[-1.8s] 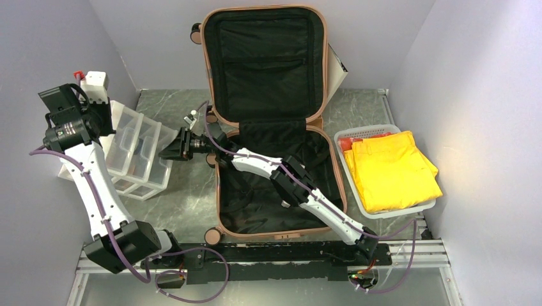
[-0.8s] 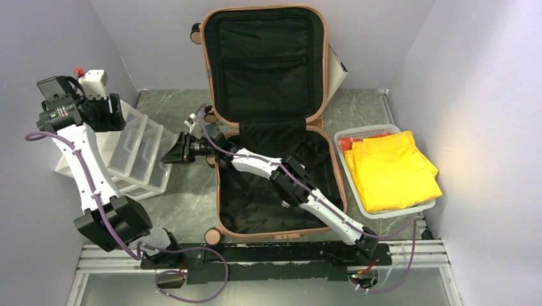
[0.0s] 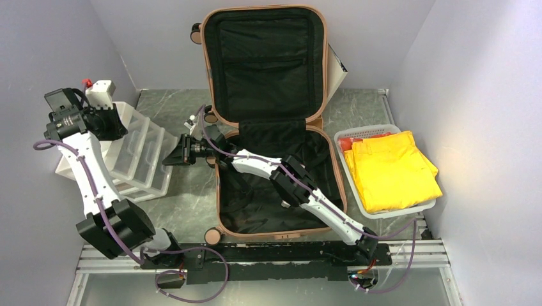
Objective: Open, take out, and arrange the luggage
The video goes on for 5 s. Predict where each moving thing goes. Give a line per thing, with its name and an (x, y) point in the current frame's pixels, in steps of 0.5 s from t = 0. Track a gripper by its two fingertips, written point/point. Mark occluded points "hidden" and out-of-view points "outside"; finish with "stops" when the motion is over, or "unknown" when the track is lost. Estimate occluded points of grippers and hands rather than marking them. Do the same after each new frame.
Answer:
white plastic drawer organizer: (119, 152) (119, 152) (127, 157) (133, 161) (155, 171) (156, 172) (156, 172) (157, 174) (162, 178) (168, 181) (173, 177)
robot's left gripper: (123, 131)/(125, 131) (129, 132)/(132, 132) (148, 140)/(150, 141) (154, 149)/(155, 149) (161, 164)/(170, 172) (107, 66)/(140, 82) (114, 116)/(132, 117) (128, 141)/(142, 142) (134, 149)/(148, 151) (138, 153)/(151, 156) (152, 172)/(164, 174)
robot's right gripper: (163, 164)/(164, 165) (164, 168)/(168, 168) (172, 176)/(180, 174) (184, 180)/(192, 173) (211, 156)/(216, 144) (219, 150)/(225, 135) (220, 151)/(226, 136) (197, 155)/(204, 142) (173, 143)/(181, 129) (179, 137)/(179, 137) (194, 130)/(194, 129)

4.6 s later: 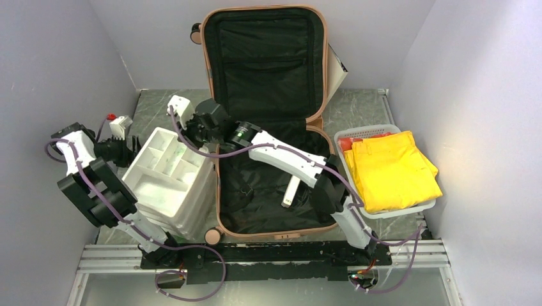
white plastic drawer organizer: (169, 182) (173, 176) (173, 169) (169, 165) (168, 166) (168, 166) (168, 166) (168, 166) (168, 166) (161, 159) (146, 149)
robot's left gripper: (142, 159)/(155, 162) (154, 174)/(165, 176) (146, 169)/(161, 170) (92, 126)/(121, 125) (83, 114)/(118, 119) (122, 132)/(152, 152) (159, 101)/(184, 113) (201, 131)/(215, 156) (174, 150)/(186, 176) (155, 152)/(169, 176) (113, 145)/(134, 164)
robot's right gripper: (181, 137)/(182, 137) (193, 130)/(194, 129) (194, 126)/(195, 126) (196, 126)/(205, 118) (185, 138)/(202, 120) (209, 141)/(218, 118) (243, 170)/(247, 142) (251, 174)/(255, 149) (250, 162)/(256, 142) (238, 164)/(242, 143) (224, 166)/(232, 145)

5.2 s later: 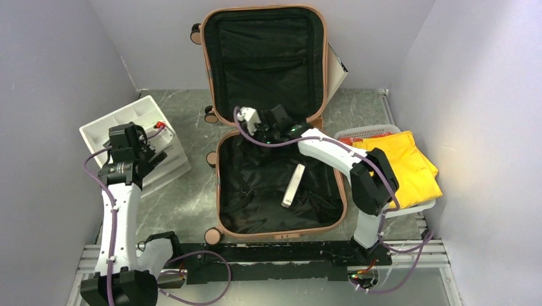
pink suitcase with black lining: (273, 123) (273, 123) (273, 123) (273, 123) (273, 125) (276, 133) (279, 140) (282, 138) (283, 130) (285, 125) (289, 121)
slim white box: (293, 185) (293, 185) (293, 185) (293, 185) (293, 187) (292, 198) (291, 207) (294, 205) (300, 197) (304, 192) (309, 188)
robot's left gripper: (118, 142)/(140, 162) (146, 134)/(169, 153) (189, 122)/(206, 144) (194, 73)/(218, 86) (205, 75)/(227, 85) (198, 84)/(222, 95) (207, 140)/(216, 149) (213, 162)/(220, 175) (218, 163)/(227, 177) (222, 161)/(231, 176) (223, 159)/(232, 174)
robot's right gripper: (243, 160)/(254, 142) (311, 127)/(332, 115) (323, 104)/(345, 97) (311, 67)/(326, 63) (317, 64)/(318, 64) (327, 68)/(327, 68) (345, 84)/(345, 84) (348, 80)/(349, 80) (340, 68)/(340, 68) (338, 61)/(339, 61) (331, 55)/(331, 54)

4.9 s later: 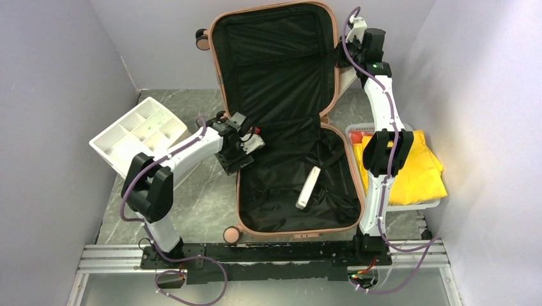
white plastic drawer organizer: (146, 150) (146, 150) (146, 150) (146, 150) (146, 150) (146, 150) (146, 150) (149, 148) (170, 160) (183, 162) (195, 164)
pink suitcase with black lining: (286, 121) (308, 120) (314, 119) (310, 120) stops
slim white box: (308, 188) (319, 188) (324, 188) (322, 188) (320, 188) stops
white basket with yellow and red clothes: (395, 167) (407, 169) (412, 169) (410, 169) stops
robot's left gripper: (221, 159)/(231, 174) (240, 153)/(249, 169) (244, 151)/(253, 168) (235, 112)/(250, 129) (168, 106)/(191, 122) (157, 132)/(178, 150) (168, 149)/(177, 157) (173, 153)/(173, 153) (172, 173)/(172, 174) (170, 183)/(169, 184) (168, 178)/(168, 179)
robot's right gripper: (331, 55)/(331, 55) (367, 65)/(367, 65) (372, 65)/(372, 65) (345, 47)/(370, 38) (231, 121)/(241, 97) (213, 187)/(207, 161) (215, 164)/(215, 140) (218, 136)/(225, 124) (219, 120)/(228, 115) (218, 120)/(222, 118) (216, 143)/(216, 143)

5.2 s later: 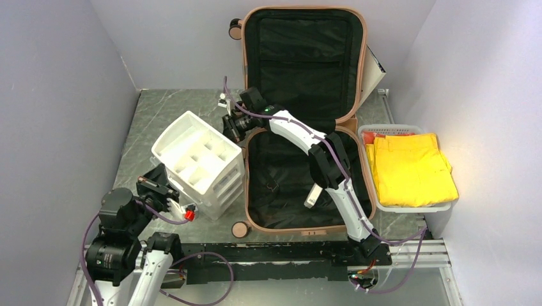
white plastic drawer organizer: (199, 165) (199, 165) (199, 165) (199, 165) (199, 165) (199, 165) (199, 165) (196, 164) (193, 162) (173, 156) (156, 156)
pink suitcase with black lining: (307, 121) (307, 121) (307, 121) (307, 121) (307, 121) (307, 121) (307, 121) (307, 121) (305, 121) (286, 121) (286, 121)
slim white box: (318, 188) (318, 188) (318, 188) (318, 188) (318, 188) (318, 188) (318, 188) (318, 188) (317, 188) (301, 188) (300, 188)
robot's left gripper: (164, 164)/(164, 164) (159, 122)/(167, 140) (190, 147)/(197, 177) (204, 147)/(211, 167) (190, 132)/(203, 146) (196, 135)/(208, 151) (171, 116)/(194, 135) (157, 114)/(176, 126) (178, 129)/(179, 130) (156, 123)/(157, 124) (130, 126)/(131, 127)
robot's right gripper: (218, 149)/(218, 149) (226, 154)/(227, 154) (241, 142)/(246, 140) (245, 146)/(250, 142) (245, 145)/(251, 141) (245, 145)/(251, 140) (246, 145)/(252, 141) (246, 145)/(252, 141) (240, 148)/(245, 143) (224, 147)/(230, 143) (220, 136)/(226, 131)

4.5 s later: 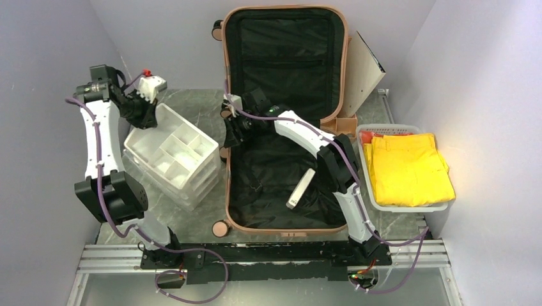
white plastic drawer organizer: (173, 156) (156, 156) (147, 156) (150, 156) (153, 157) (155, 161) (158, 161) stops
robot's left gripper: (156, 123)/(157, 124) (131, 126)/(132, 127) (127, 123)/(128, 124) (130, 123)/(131, 124) (132, 126)/(133, 127) (131, 130)/(132, 131) (130, 131)/(133, 132) (113, 119)/(136, 125) (92, 118)/(126, 136) (107, 168)/(134, 183) (116, 184)/(128, 190)
robot's right gripper: (224, 147)/(230, 143) (221, 136)/(227, 131) (197, 143)/(198, 142) (192, 159)/(193, 158) (190, 168)/(190, 168) (193, 161)/(198, 158) (196, 132)/(208, 121) (211, 141)/(220, 121) (228, 182)/(228, 156) (232, 189)/(232, 164) (233, 187)/(233, 161)

